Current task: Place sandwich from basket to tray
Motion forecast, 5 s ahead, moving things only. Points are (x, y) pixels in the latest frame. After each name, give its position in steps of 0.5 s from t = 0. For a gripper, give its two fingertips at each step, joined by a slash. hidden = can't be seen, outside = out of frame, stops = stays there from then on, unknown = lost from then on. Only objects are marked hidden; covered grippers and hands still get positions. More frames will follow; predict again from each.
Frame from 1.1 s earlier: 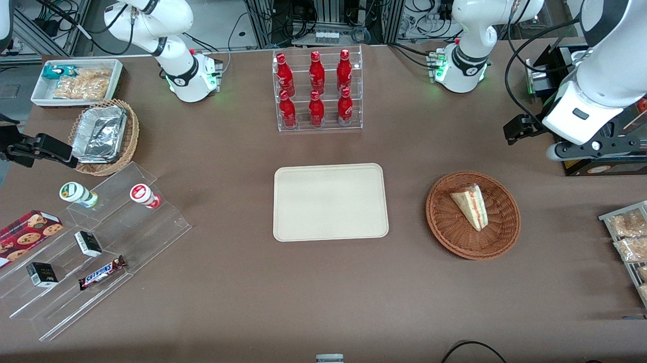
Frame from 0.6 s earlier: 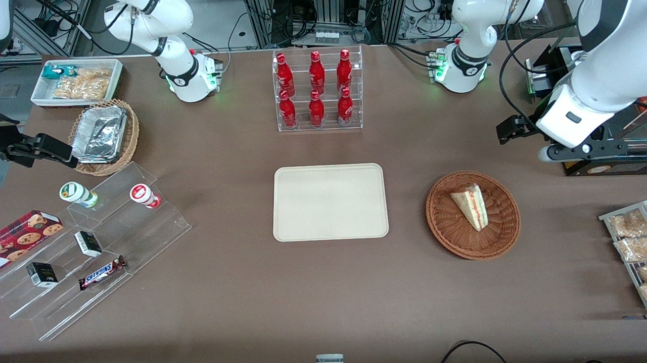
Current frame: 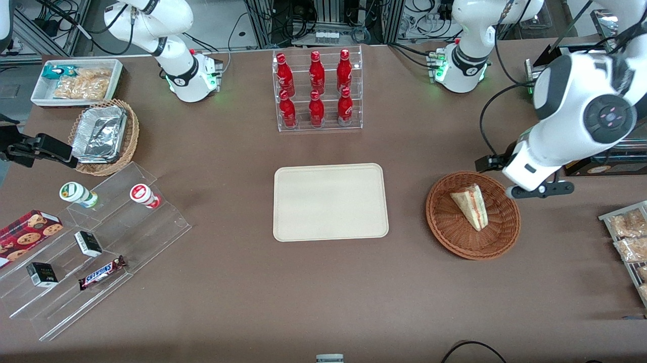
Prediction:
wrapped triangular sandwich: (471, 207) (471, 207) (471, 207) (471, 207) (471, 207) (460, 209) (443, 213) (398, 206) (361, 203) (342, 202) (331, 202)
gripper: (481, 170)/(516, 166) (464, 187)/(492, 177) (459, 199)/(484, 187) (459, 203)/(482, 191) (458, 203)/(475, 193) (467, 206)/(471, 203) (450, 204)/(455, 203) (397, 186)/(401, 186) (355, 183)/(360, 183) (339, 185)/(344, 185) (329, 186)/(334, 185)

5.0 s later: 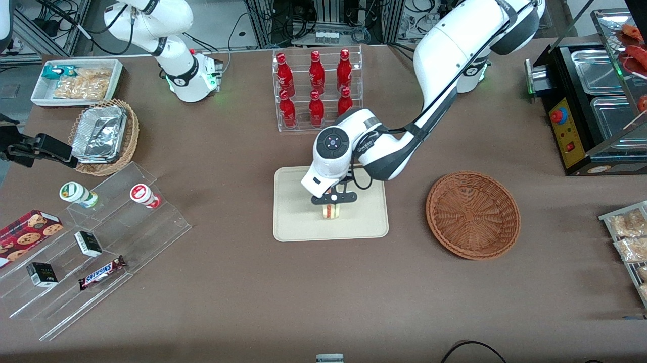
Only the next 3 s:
gripper: (329, 185)/(333, 185) (321, 187)/(332, 186) (318, 195)/(345, 192) (343, 215)/(374, 208) (403, 203)/(438, 193) (494, 169)/(535, 163) (512, 138)/(557, 134)

